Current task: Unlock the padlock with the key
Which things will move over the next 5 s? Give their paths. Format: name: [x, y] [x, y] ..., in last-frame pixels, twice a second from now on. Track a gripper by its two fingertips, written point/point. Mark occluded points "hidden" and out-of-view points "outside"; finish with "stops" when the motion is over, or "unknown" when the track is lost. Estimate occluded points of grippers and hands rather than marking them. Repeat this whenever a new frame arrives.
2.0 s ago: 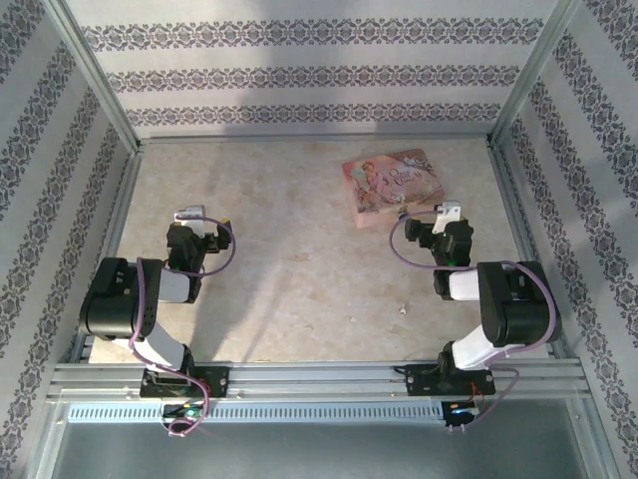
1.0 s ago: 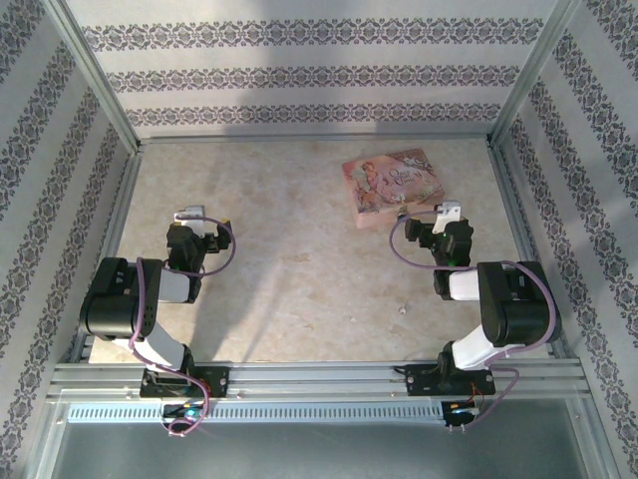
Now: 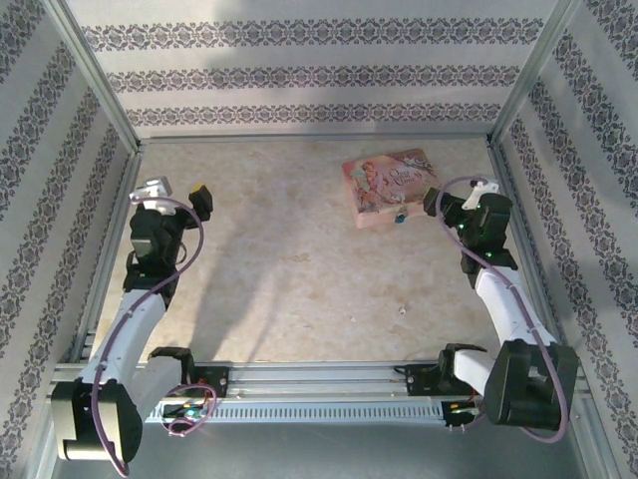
pink illustrated box: [393, 188] [393, 188] [393, 188] [393, 188] [390, 188] [388, 188] [370, 193] [343, 201] [327, 206] stops
small blue padlock: [401, 217] [401, 217] [401, 217] [401, 217] [399, 217] [397, 217] [380, 222] [354, 230] [337, 236] stops
robot's left gripper: [162, 194]/[199, 187] [230, 219]/[258, 210] [279, 231]/[306, 224] [279, 236]/[305, 227] [276, 232]/[303, 224] [273, 235]/[300, 228] [269, 233]/[297, 226] [265, 235]/[293, 228] [258, 230]/[287, 225] [252, 221]/[282, 216] [250, 222]/[280, 216]
robot's right gripper: [434, 191]/[465, 201] [435, 183]/[458, 200] [432, 168]/[455, 184] [413, 166]/[437, 179] [414, 164]/[439, 175] [410, 171]/[436, 179] [382, 178]/[407, 184] [345, 194]/[371, 198] [372, 191]/[405, 192] [382, 283]/[409, 280] [385, 308]/[401, 304]

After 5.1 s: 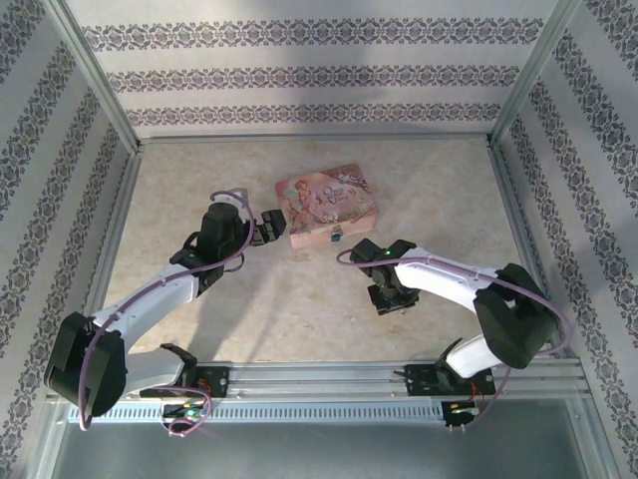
small silver key: [403, 309] hidden hidden hidden hidden hidden hidden [320, 231] [305, 218] stops
robot's left gripper: [250, 221]/[279, 216] [248, 220]/[278, 214] [248, 220]/[278, 214] [246, 220]/[276, 214] [240, 221]/[270, 213] [256, 217]/[278, 208] [277, 221]/[287, 206] [292, 221]/[292, 202] [313, 223]/[307, 206] [310, 222]/[302, 207] [308, 219]/[301, 206]
robot's right gripper: [387, 309]/[401, 305] [393, 312]/[403, 309] [396, 313]/[405, 311] [400, 314]/[403, 313] [397, 294]/[398, 294] [361, 249]/[361, 249] [341, 241]/[341, 240] [323, 234]/[323, 234] [307, 220]/[307, 220] [303, 215]/[303, 215] [304, 224]/[304, 224]

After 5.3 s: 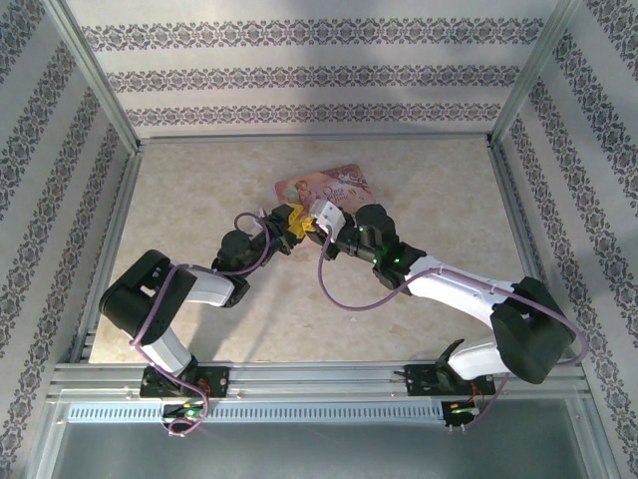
small silver key: [302, 222] [305, 220] [314, 212] [323, 196] [329, 187] [330, 188] [331, 189] [332, 190] [321, 189] [303, 187] [312, 199]
robot's left gripper: [306, 216]/[301, 207] [304, 212]/[303, 211] [313, 207]/[313, 207] [318, 180]/[318, 180] [329, 182]/[329, 182] [333, 183]/[333, 183] [333, 184]/[333, 184] [333, 185]/[333, 185] [316, 177]/[326, 184] [281, 187]/[295, 181] [301, 208]/[311, 199]
robot's right gripper: [304, 224]/[304, 224] [307, 225]/[307, 225] [323, 222]/[335, 209] [348, 217]/[360, 205] [335, 215]/[339, 206] [324, 212]/[327, 206] [322, 206]/[323, 203] [322, 204]/[322, 203] [323, 205]/[323, 205] [331, 216]/[332, 215] [323, 216]/[323, 216]

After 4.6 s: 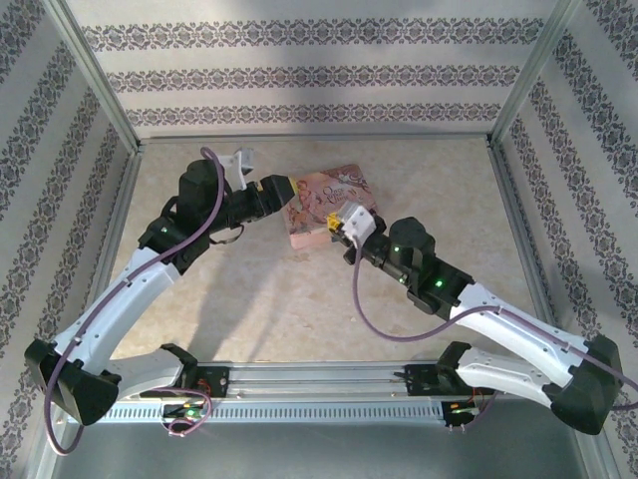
small silver key: [299, 187] [315, 202] [316, 204] [314, 206] [317, 201] [325, 204] [328, 211] stops
robot's left gripper: [282, 194]/[296, 187] [303, 208]/[313, 199] [309, 207]/[315, 200] [312, 200]/[312, 200] [313, 195]/[313, 195] [322, 195]/[322, 195] [330, 207]/[330, 207] stops
robot's right gripper: [329, 218]/[330, 218] [323, 214]/[323, 214] [316, 210]/[317, 210] [315, 210]/[315, 208] [340, 213]/[358, 191] [340, 219]/[346, 207] [334, 226]/[334, 217] [329, 223]/[329, 217] [326, 224]/[326, 220] [326, 220]/[327, 216] [328, 220]/[329, 216]

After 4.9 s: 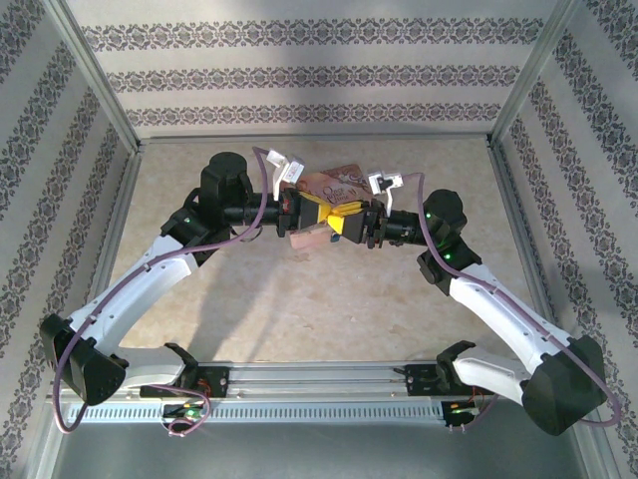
small silver key: [328, 216] [327, 216] [327, 217] [326, 218] [326, 218] [325, 218] [324, 218] [344, 211] [378, 218] [405, 231] [414, 237]
robot's left gripper: [329, 209]/[329, 209] [329, 209]/[329, 209] [329, 210]/[329, 210] [329, 210]/[329, 210] [329, 211]/[329, 211] [329, 211]/[329, 211] [329, 211]/[329, 211] [309, 197]/[322, 210] [311, 204]/[330, 211] [350, 205]/[369, 212] [361, 211]/[379, 221]
robot's right gripper: [328, 220]/[329, 216] [326, 221]/[326, 217] [325, 221]/[326, 217] [324, 222]/[324, 219] [328, 220]/[328, 217] [324, 223]/[324, 220] [325, 220]/[326, 220] [340, 215]/[340, 215] [382, 219]/[382, 219] [412, 239]/[412, 239] [415, 244]/[416, 244]

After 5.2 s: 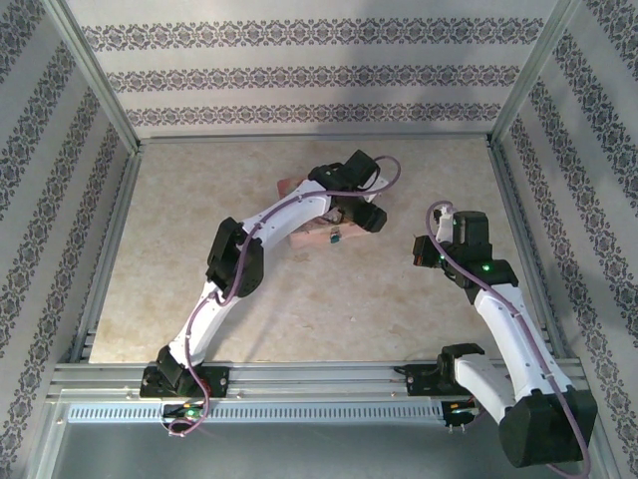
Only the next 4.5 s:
pink illustrated box: [328, 206] [333, 221] stops
small blue padlock: [334, 237] [308, 251] hidden [310, 249] [308, 249] [310, 249] [311, 249] [312, 249] [314, 249] hidden
small silver key: [415, 237] [402, 232] [374, 230] [345, 237] [347, 235] stops
robot's left gripper: [361, 215]/[377, 226] [339, 247]/[355, 259] [330, 241]/[348, 254] [274, 254]/[295, 259] [289, 254]/[302, 256] [298, 251]/[307, 253] [302, 249]/[311, 250] [306, 251]/[314, 251] [309, 251]/[317, 252] [312, 250]/[319, 251]
robot's right gripper: [416, 244]/[417, 244] [403, 237]/[404, 237] [376, 232]/[376, 232] [348, 241]/[348, 241] [348, 241]/[348, 241] stops

